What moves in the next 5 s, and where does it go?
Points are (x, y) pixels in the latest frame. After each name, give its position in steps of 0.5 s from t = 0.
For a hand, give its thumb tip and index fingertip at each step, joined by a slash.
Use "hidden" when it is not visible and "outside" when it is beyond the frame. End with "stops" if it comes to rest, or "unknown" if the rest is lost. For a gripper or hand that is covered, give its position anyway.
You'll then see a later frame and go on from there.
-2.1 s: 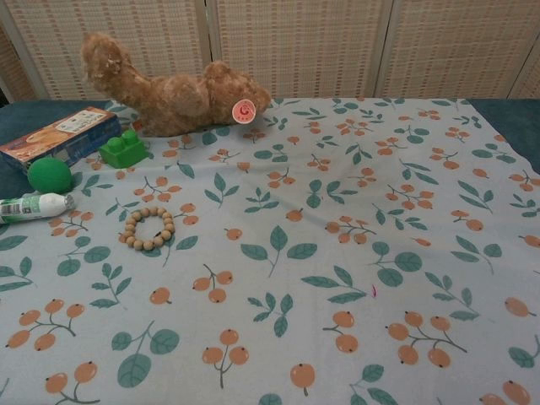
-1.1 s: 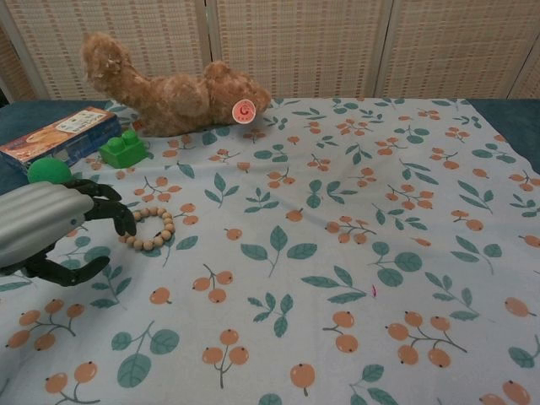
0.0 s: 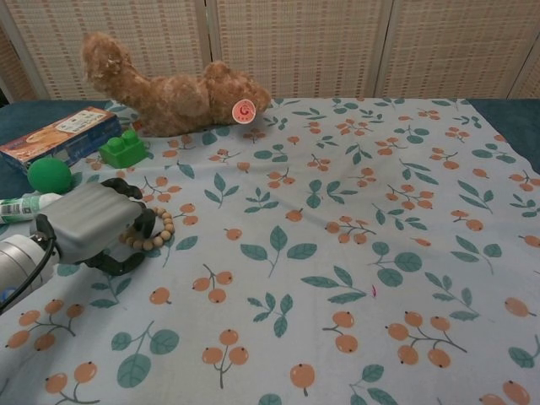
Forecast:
wooden bead bracelet: (149, 229) (135, 223) (120, 196) (103, 162) (103, 109) (100, 59) (83, 69) (75, 84) (75, 100) (85, 114) (85, 118)
five-fingered robot hand: (142, 255)/(147, 235) (124, 244)/(131, 230) (116, 202)/(121, 189) (99, 150)/(103, 140) (95, 100)/(94, 97) (90, 53)/(88, 56) (76, 57)/(75, 58) (65, 70)/(75, 65) (57, 79)/(87, 81) (66, 80)/(98, 95) (66, 82)/(94, 100)

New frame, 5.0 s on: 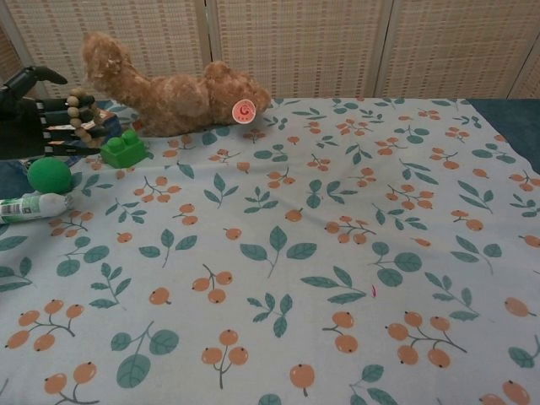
wooden bead bracelet: (85, 118) (90, 121) (93, 123) (99, 119) (98, 122) (93, 124) (97, 125) (97, 124) (103, 128) (114, 131) (122, 136)
five-fingered robot hand: (66, 82)/(94, 100) (76, 101)/(98, 103) (79, 110)/(101, 106) (87, 104)/(112, 102) (88, 100)/(109, 103) (74, 88)/(94, 107) (92, 104)/(101, 108) (93, 105)/(100, 107) (98, 107)/(107, 111) (110, 111)/(125, 116) (110, 121)/(140, 121)

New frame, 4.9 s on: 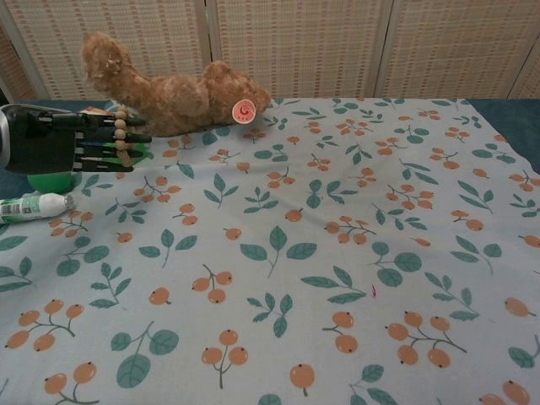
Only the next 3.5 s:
wooden bead bracelet: (123, 137) (115, 132) (113, 131) (117, 134) (115, 133) (115, 147) (138, 206) (148, 237)
five-fingered robot hand: (111, 121)/(144, 122) (107, 117)/(122, 115) (90, 94)/(114, 115) (93, 110)/(115, 118) (97, 117)/(118, 117) (106, 132)/(131, 142) (112, 194)/(131, 197) (102, 198)/(131, 152)

